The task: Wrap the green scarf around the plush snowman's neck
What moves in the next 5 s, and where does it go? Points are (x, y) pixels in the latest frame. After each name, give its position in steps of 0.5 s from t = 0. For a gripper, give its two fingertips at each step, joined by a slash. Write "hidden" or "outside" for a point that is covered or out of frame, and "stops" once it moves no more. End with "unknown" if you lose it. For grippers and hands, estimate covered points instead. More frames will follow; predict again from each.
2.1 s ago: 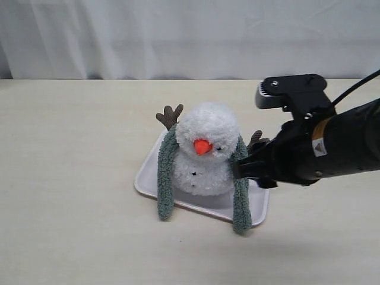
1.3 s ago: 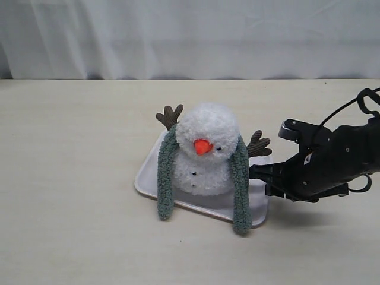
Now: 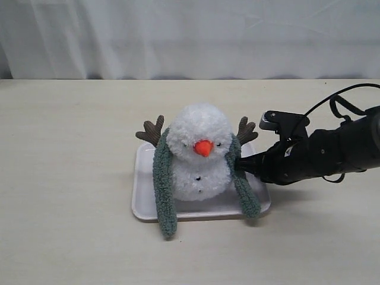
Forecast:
robot's right gripper: (257, 173)/(263, 174) (253, 168)/(274, 169) (282, 121)/(307, 121) outside outside stops

